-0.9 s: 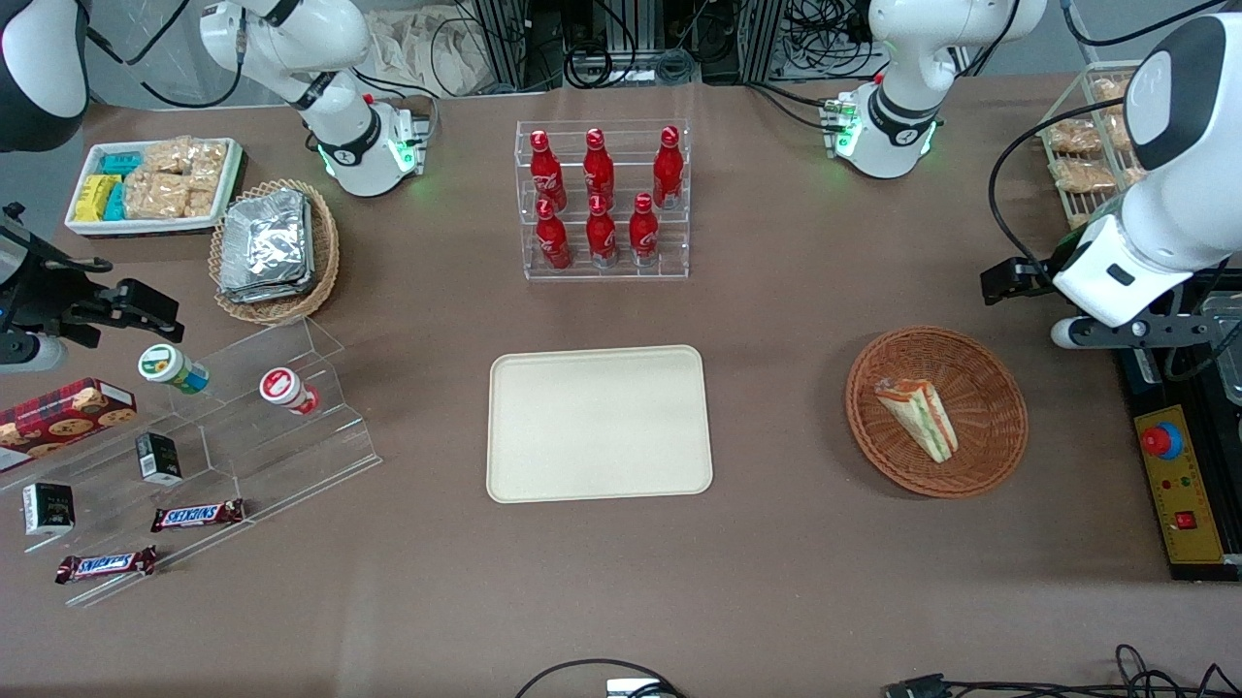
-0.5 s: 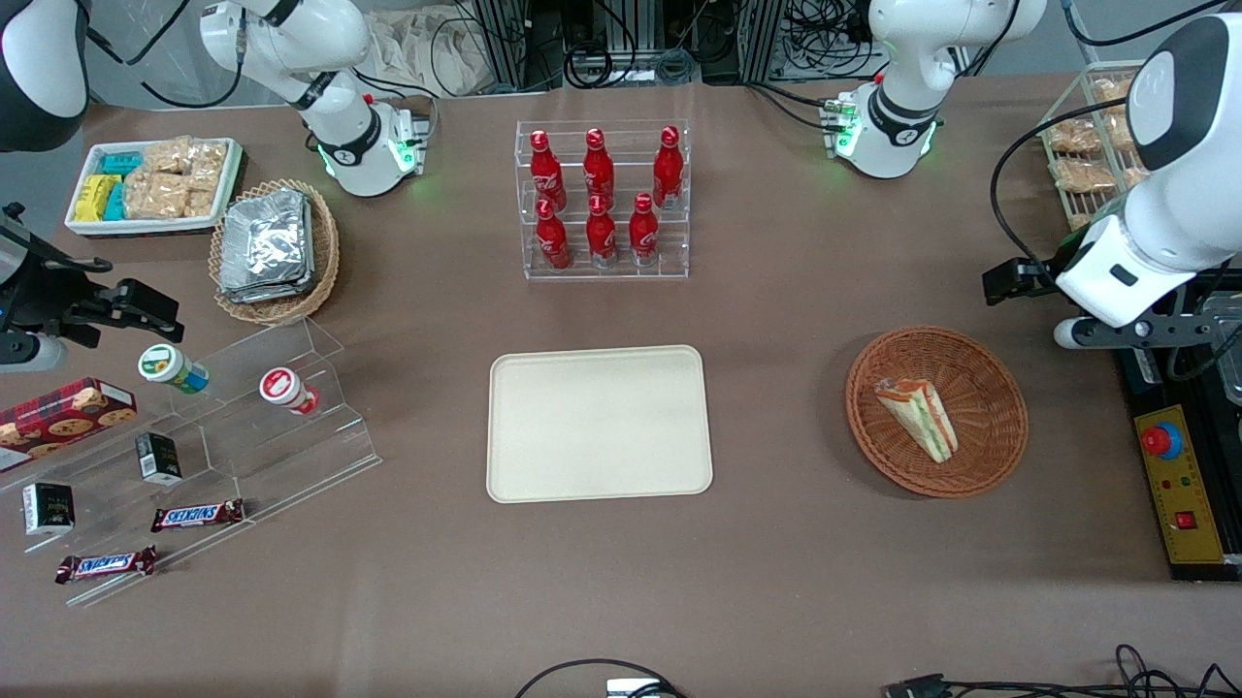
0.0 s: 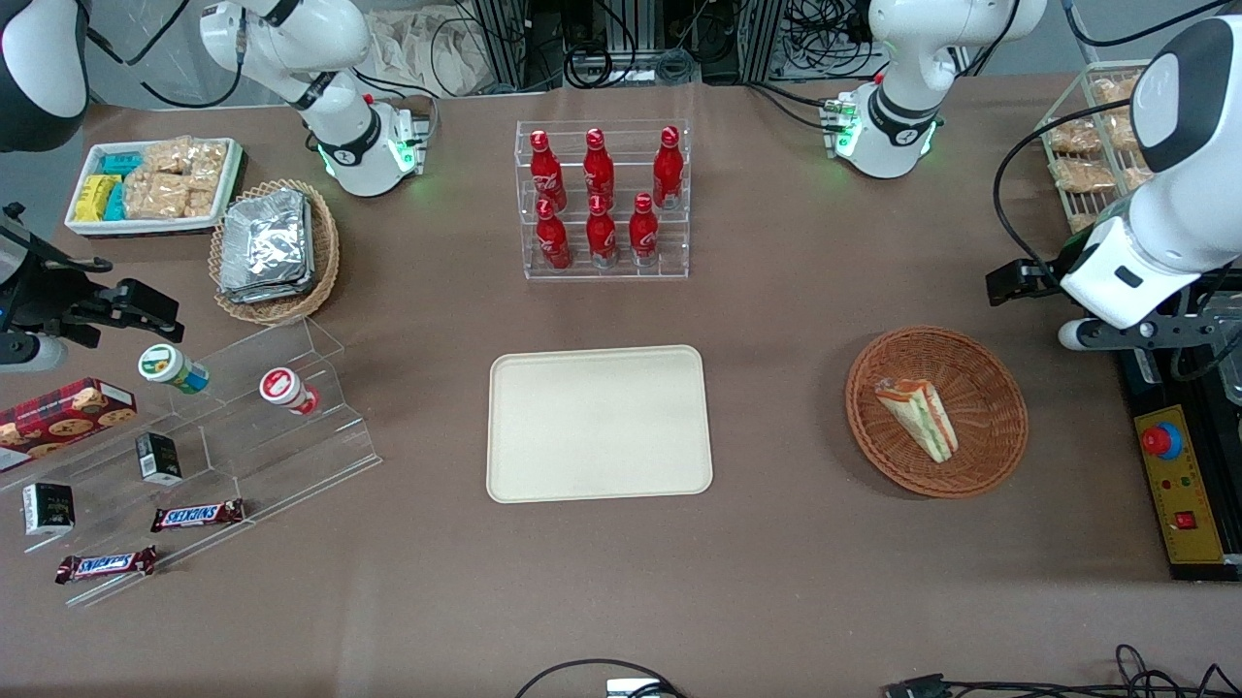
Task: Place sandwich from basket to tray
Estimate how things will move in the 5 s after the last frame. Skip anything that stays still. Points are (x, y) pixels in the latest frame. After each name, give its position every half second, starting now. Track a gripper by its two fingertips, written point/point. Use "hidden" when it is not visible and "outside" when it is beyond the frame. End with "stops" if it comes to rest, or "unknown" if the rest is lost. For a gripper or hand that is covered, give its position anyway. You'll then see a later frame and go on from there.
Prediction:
wrapped triangular sandwich: (920, 417) (920, 417) (920, 417) (920, 417) (920, 417) (913, 410) (870, 402) (776, 394) hidden hidden hidden
gripper: (994, 299)/(1069, 295) (1006, 323)/(1074, 312) (965, 387)/(1021, 365) (922, 421)/(967, 393) (902, 428)/(943, 401) (906, 418)/(923, 408) (877, 397)/(889, 393) (761, 393)/(774, 392) (698, 416)/(709, 417) (690, 416)/(701, 417) (678, 410)/(689, 411)

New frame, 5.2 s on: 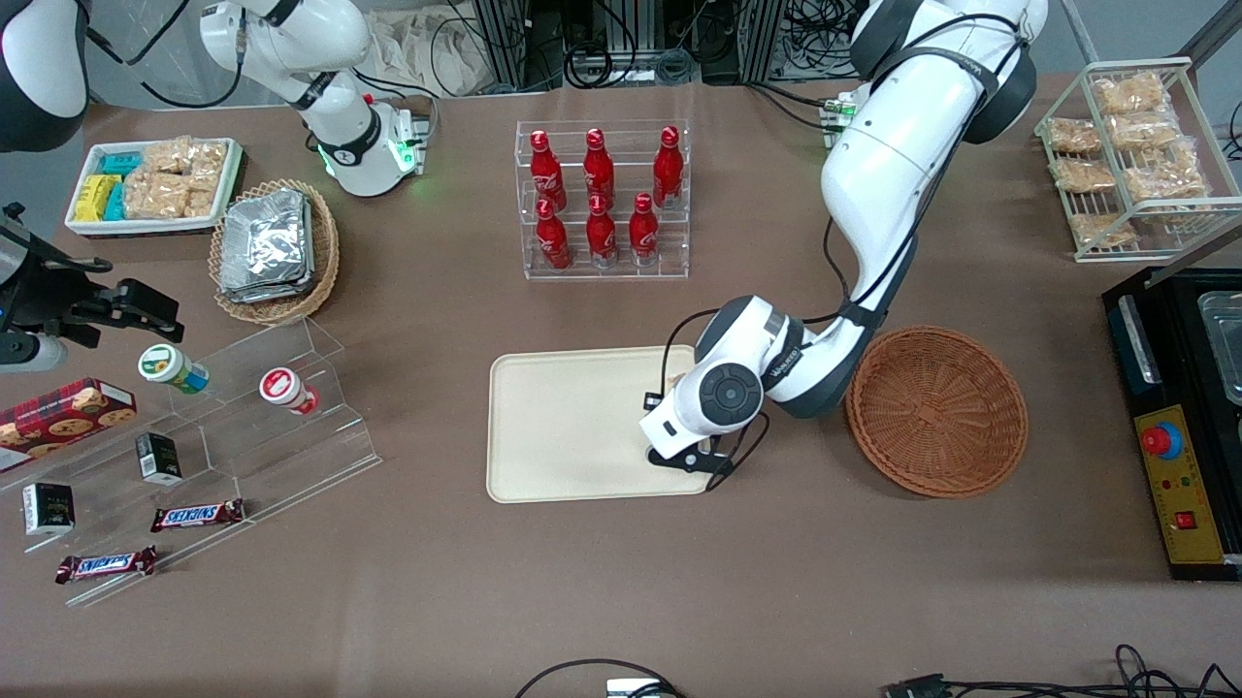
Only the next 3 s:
gripper: (670, 410)/(688, 412) (654, 413)/(705, 420) (754, 413)/(816, 413) (930, 339)/(1004, 335) (971, 306)/(1049, 299) (971, 298)/(1046, 292) (975, 287)/(1051, 289)

